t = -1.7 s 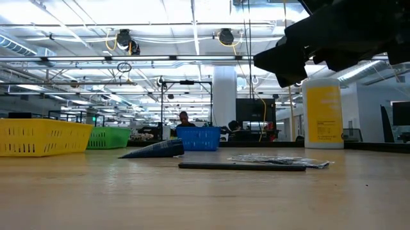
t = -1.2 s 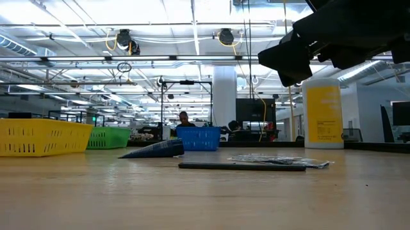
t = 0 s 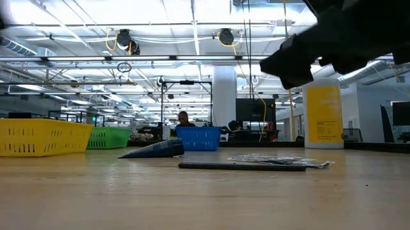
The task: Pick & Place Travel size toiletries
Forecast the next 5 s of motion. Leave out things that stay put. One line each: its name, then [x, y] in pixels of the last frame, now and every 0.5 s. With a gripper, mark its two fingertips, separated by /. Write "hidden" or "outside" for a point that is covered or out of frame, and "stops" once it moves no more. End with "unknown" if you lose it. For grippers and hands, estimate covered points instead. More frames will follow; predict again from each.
dark blue toiletry tube: [158, 150] [158, 150] [158, 150] [158, 150] [157, 151] [131, 107] [82, 94] [51, 112] hidden hidden hidden
robot's left gripper: outside [181, 54]/[187, 42] [210, 111]/[221, 115] [173, 140]/[185, 146] [162, 155]/[171, 161] [142, 123]/[146, 124] [85, 84]/[90, 84] [53, 119]/[61, 119] [47, 120]/[66, 120] [86, 80]/[103, 74] [178, 47]/[191, 35]
robot's right gripper: [292, 43]/[260, 67] [297, 108]/[268, 110] [375, 119]/[316, 122] [374, 119]/[315, 122] [374, 118]/[315, 121] [374, 120]/[316, 122] [373, 115]/[316, 120] [372, 112]/[315, 118] [372, 112]/[315, 118] [372, 113]/[315, 118] [329, 133]/[298, 128]

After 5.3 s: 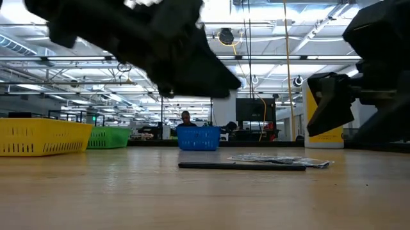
black comb: [242, 167] [242, 167] [246, 167] [234, 172] [229, 171] [225, 171] [225, 171] [225, 171] [227, 172] [227, 168] [230, 163]
robot's left gripper: [232, 90]/[241, 81] [236, 146]/[237, 146] [236, 170]/[237, 170] [248, 177]/[248, 177] [260, 170]/[261, 170] [266, 165]/[266, 165] [232, 136]/[232, 136] [236, 167]/[236, 166] [239, 187]/[239, 187] [243, 190]/[244, 190] [246, 190]/[247, 190]
robot's right gripper: [349, 147]/[308, 137] [330, 137]/[294, 123] [310, 175]/[278, 147] [294, 169]/[270, 141] [290, 160]/[267, 134] [283, 150]/[262, 127] [294, 159]/[261, 141] [270, 189]/[240, 162] [261, 185]/[241, 159] [255, 169]/[240, 143] [252, 153]/[241, 132]

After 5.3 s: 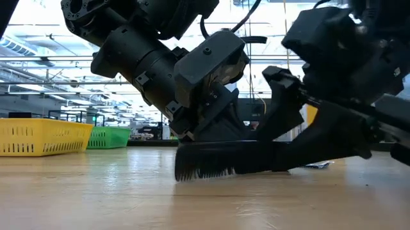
black comb: [232, 159] [221, 153] [211, 125] [210, 120] [209, 123] [128, 87] [8, 29] hidden hidden hidden hidden
robot's left gripper: [250, 188]/[250, 188] [214, 169]/[215, 169] [193, 35]/[193, 34] [223, 109]/[230, 111] [220, 123]/[221, 123] [186, 85]/[186, 85] outside outside outside outside [177, 41]/[185, 25]
robot's right gripper: [265, 171]/[248, 150] [275, 175]/[273, 173] [252, 143]/[252, 143] [250, 138]/[250, 138] [250, 138]/[250, 138] [262, 118]/[251, 117] [274, 110]/[255, 111] [268, 100]/[251, 104] [267, 100]/[250, 103] [271, 109]/[253, 109] [305, 141]/[296, 134]

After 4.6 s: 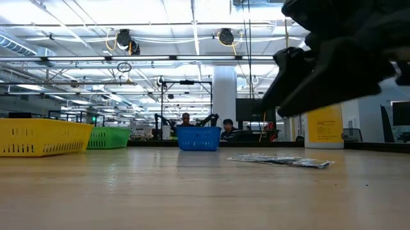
comb in clear plastic wrapper: [281, 160] [281, 160] [280, 160] [272, 160] [266, 160] [267, 155] [274, 149] [294, 101] [301, 90] [299, 88] [297, 84]
robot's left gripper: outside [204, 47]/[213, 29] [261, 124]/[264, 122] [262, 162]/[262, 162] [267, 175]/[268, 175] [270, 183]/[270, 183] [273, 182]/[274, 182] [320, 103]/[324, 98] outside [276, 20]/[287, 8] [278, 72]/[288, 68]
robot's right gripper: [275, 115]/[259, 111] [308, 150]/[301, 143] [321, 152]/[306, 154] [319, 170]/[301, 169] [296, 175]/[281, 178] [300, 157]/[284, 172] [296, 166]/[294, 168] [300, 101]/[300, 101] [319, 101]/[319, 101] [317, 99]/[317, 99] [314, 95]/[314, 96]

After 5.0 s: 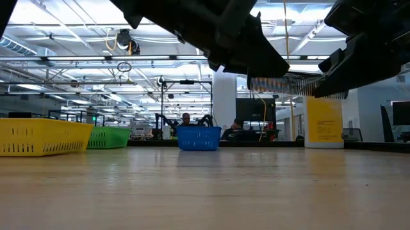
comb in clear plastic wrapper: [297, 84] [297, 85] [275, 81] [189, 51] hidden hidden hidden hidden hidden hidden hidden
robot's left gripper: [278, 72]/[288, 68] [279, 78]/[280, 78] [262, 97]/[262, 96] outside outside outside outside outside [35, 42]/[22, 20] [195, 29]/[193, 19] [149, 16]/[145, 7]
robot's right gripper: [314, 95]/[314, 96] [315, 96]/[314, 96] outside/[312, 13] outside/[301, 11] outside/[303, 16] outside/[303, 15] outside/[303, 15] outside/[302, 15] outside/[297, 23] [336, 2]/[299, 31] [340, 11]/[304, 41]

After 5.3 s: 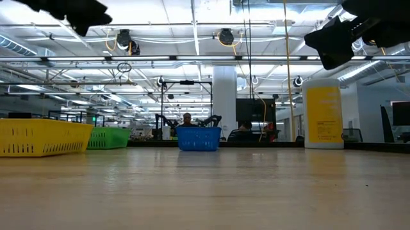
robot's left gripper: [116, 18]/[111, 9] [90, 30]/[83, 23] [96, 36]/[96, 36] [92, 47]/[92, 47] [94, 57]/[94, 57] stops
robot's right gripper: [341, 8]/[306, 40] [341, 10]/[306, 42] [341, 9]/[306, 41] [341, 10]/[306, 41] [341, 10]/[306, 42] [311, 9]/[290, 32] outside outside [341, 47]/[334, 51] [330, 54]/[330, 54] [325, 72]/[325, 72]

